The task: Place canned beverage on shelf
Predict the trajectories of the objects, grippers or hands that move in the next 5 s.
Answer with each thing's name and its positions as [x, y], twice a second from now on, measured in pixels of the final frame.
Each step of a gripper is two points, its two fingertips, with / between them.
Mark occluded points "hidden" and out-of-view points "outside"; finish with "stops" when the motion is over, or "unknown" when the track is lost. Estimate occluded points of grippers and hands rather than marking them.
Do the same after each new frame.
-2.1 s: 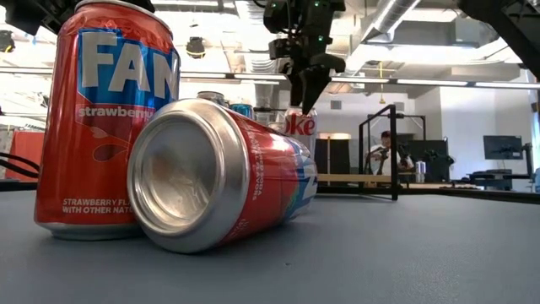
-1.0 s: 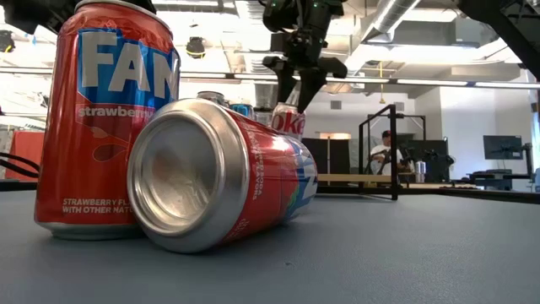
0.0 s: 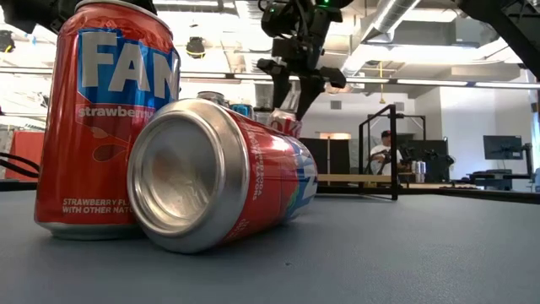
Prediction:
silver Diet Coke can: [281, 137] [277, 139] [280, 130] [287, 130] [294, 138] [294, 138] [293, 138] [291, 138] [288, 139] stops
robot's left gripper: [183, 90]/[175, 71] [184, 89]/[177, 70] [186, 85]/[178, 65] [188, 81]/[179, 60] [187, 81]/[178, 60] [187, 78]/[176, 56] [186, 78]/[174, 54] [186, 81]/[177, 59] stops
robot's right gripper: [293, 117]/[277, 113] [287, 118]/[271, 112] [291, 108]/[277, 103] [295, 100]/[283, 99] [298, 87]/[287, 84] [331, 84]/[332, 85] [301, 136]/[301, 136] [309, 151]/[309, 151] [306, 148]/[306, 148] [309, 130]/[309, 130] [295, 142]/[295, 142]

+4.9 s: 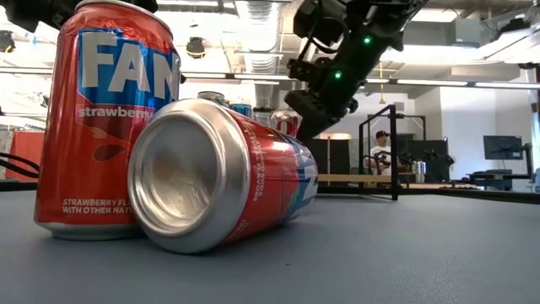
robot's right gripper: [297, 141]/[297, 141] [286, 140]/[286, 140] [286, 138]/[286, 138] [283, 136]/[283, 136] [309, 134]/[309, 134] [297, 136]/[297, 136] [307, 133]/[307, 133] [275, 131]/[275, 131] [278, 131]/[278, 131] [275, 133]/[275, 133] [270, 138]/[270, 138]

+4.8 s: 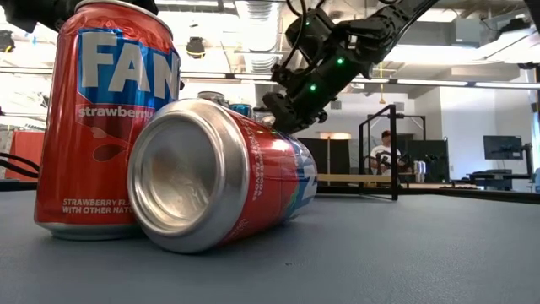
robot's left gripper: [187, 86]/[181, 68] [187, 86]/[181, 68] [187, 86]/[181, 68] [187, 86]/[181, 69] [187, 86]/[181, 69] [187, 86]/[181, 69] [187, 86]/[181, 68] [187, 86]/[181, 69] [186, 86]/[180, 67] [187, 75]/[170, 53] [207, 86]/[179, 77]
robot's right gripper: [268, 138]/[268, 138] [272, 139]/[272, 139] [281, 143]/[281, 143] [272, 136]/[272, 136] [272, 136]/[272, 136] [277, 138]/[277, 138] [276, 139]/[276, 139] [274, 134]/[274, 134] [276, 132]/[276, 132] [331, 63]/[332, 68] [366, 26]/[359, 52]

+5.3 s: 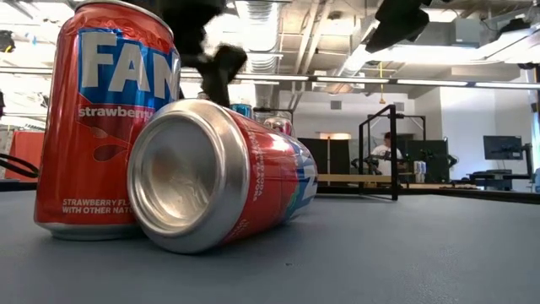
silver Diet Coke can: hidden [285, 178] [288, 179] [291, 179] [291, 179] hidden hidden [218, 122] hidden hidden hidden
red strawberry Fanta can: [108, 123] [108, 123] [108, 123] [108, 123] [108, 123] [108, 123] [108, 123] [102, 122] [88, 120] [82, 118] [82, 118]
red strawberry Fanta can: [219, 176] [219, 176] [219, 176] [219, 176] [219, 176] [219, 176] [219, 176] [218, 176] [219, 176] [231, 176] [236, 176]
robot's left gripper: [228, 107]/[191, 103] [250, 157]/[213, 159] [249, 183]/[209, 187] [248, 191]/[207, 198] [250, 170]/[213, 180] [250, 139]/[211, 157] [252, 98]/[215, 121] [234, 108]/[201, 120] [224, 121]/[191, 131] [241, 111]/[201, 132] [264, 73]/[221, 109]
robot's right gripper: [375, 20]/[365, 48] [394, 21]/[383, 52] [394, 22]/[383, 52] [394, 22]/[384, 53] [393, 21]/[384, 53] [403, 13]/[391, 48] [409, 32]/[394, 62] [421, 47]/[401, 75] [418, 45]/[400, 74] [418, 45]/[400, 73] [413, 34]/[396, 68]

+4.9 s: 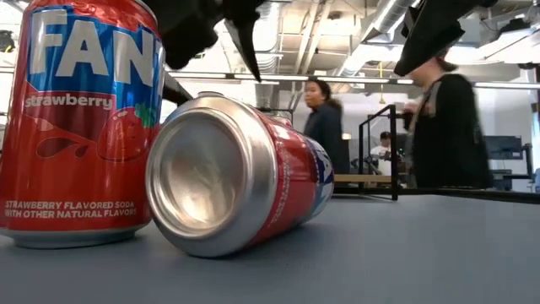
silver Diet Coke can: hidden hidden hidden hidden hidden [246, 147] [270, 145] [267, 146] stops
robot's left gripper: [263, 80]/[219, 114] [237, 33]/[195, 61] [182, 0]/outside [182, 91]/[172, 85] [192, 134]/[191, 135] [219, 150]/[217, 147] [244, 116]/[237, 100] [237, 120]/[229, 104] [200, 94]/[189, 77] [174, 80]/[158, 65] [176, 81]/[159, 68]
robot's right gripper: [413, 38]/[397, 69] [380, 21]/[368, 53] outside/[303, 29] [253, 6]/[265, 32] [268, 13]/[280, 37] [277, 18]/[289, 43] [290, 43]/[304, 63] [278, 41]/[286, 61] [246, 52]/[256, 71] [261, 59]/[273, 76] [275, 49]/[288, 78]

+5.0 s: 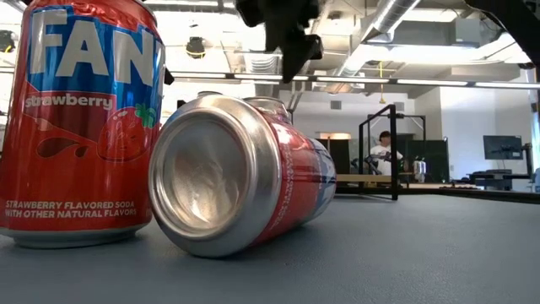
silver Diet Coke can: [265, 146] [265, 146] [265, 146] [265, 146] [265, 146] [265, 146] [265, 146] [265, 146] [274, 145] [295, 141] [304, 139]
robot's left gripper: [176, 81]/[159, 68] [177, 81]/[162, 69] [177, 81]/[161, 70] [177, 82]/[162, 71] [177, 84]/[162, 73] [165, 100]/[148, 88] [165, 99]/[148, 88] [165, 99]/[148, 88] [166, 99]/[149, 88] [166, 99]/[149, 88] [169, 99]/[155, 89]
robot's right gripper: [275, 49]/[288, 78] [248, 59]/[257, 80] [232, 55]/[239, 74] [266, 71]/[272, 89] [249, 54]/[260, 80] [245, 102]/[270, 115] [244, 100]/[275, 117] [243, 125]/[277, 135] [250, 122]/[273, 132] [303, 125]/[300, 130] [309, 114]/[291, 118]

